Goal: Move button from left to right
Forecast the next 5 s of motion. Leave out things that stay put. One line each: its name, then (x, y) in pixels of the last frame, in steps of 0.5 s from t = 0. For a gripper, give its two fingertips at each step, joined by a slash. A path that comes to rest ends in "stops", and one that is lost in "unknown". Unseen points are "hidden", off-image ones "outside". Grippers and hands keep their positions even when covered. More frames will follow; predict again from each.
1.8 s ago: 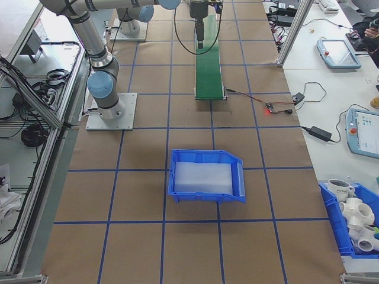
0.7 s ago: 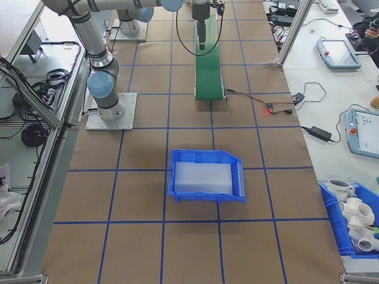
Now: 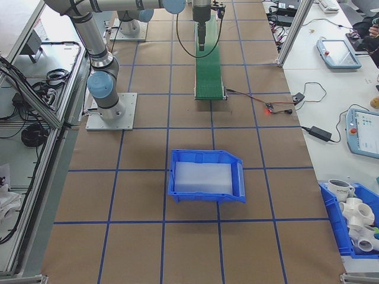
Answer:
robot's left gripper: outside outside outside outside outside (208, 1)/(212, 2) (207, 10)/(210, 11) (207, 15)/(211, 15) (204, 14)/(215, 16) stops
robot's right gripper: (202, 40)/(202, 50) (200, 36)/(202, 48) (200, 37)/(202, 49) (201, 38)/(202, 50) (205, 44)/(206, 56) (208, 55)/(210, 66) (209, 55)/(211, 66) (208, 54)/(210, 65) (207, 52)/(209, 63) (206, 53)/(207, 64) (206, 49)/(208, 62)

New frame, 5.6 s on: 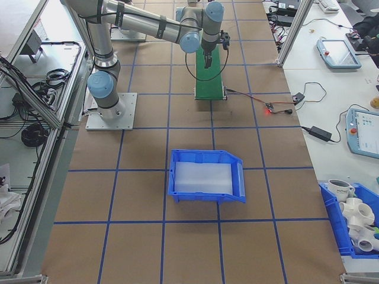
green push button: hidden hidden hidden hidden (207, 65) (208, 71) (212, 78) (219, 86) (212, 112) (202, 140) (200, 158)
robot's left gripper: (201, 1)/(210, 8) outside outside outside outside outside stops
robot's right gripper: (205, 56)/(206, 69) (206, 56)/(207, 70) (207, 56)/(206, 69) (208, 53)/(206, 66) (210, 53)/(208, 65) (209, 69)/(209, 69) (211, 73)/(211, 73) (218, 84)/(218, 84) (215, 110)/(215, 110) (200, 146)/(200, 146) (201, 175)/(202, 175)

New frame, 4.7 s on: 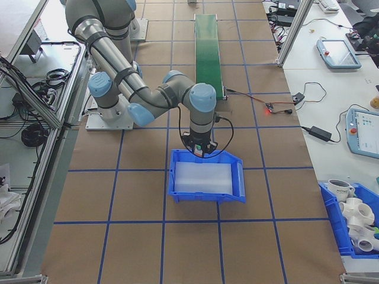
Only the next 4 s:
green push button: (198, 150) (200, 162) (202, 174) stops
robot's right gripper: (198, 158)/(198, 158) (201, 178)/(205, 179) (195, 179)/(211, 180) (191, 167)/(209, 170) (182, 127)/(201, 136) (187, 80)/(201, 93) (193, 39)/(203, 50) (201, 30)/(206, 41) (210, 28)/(214, 40)

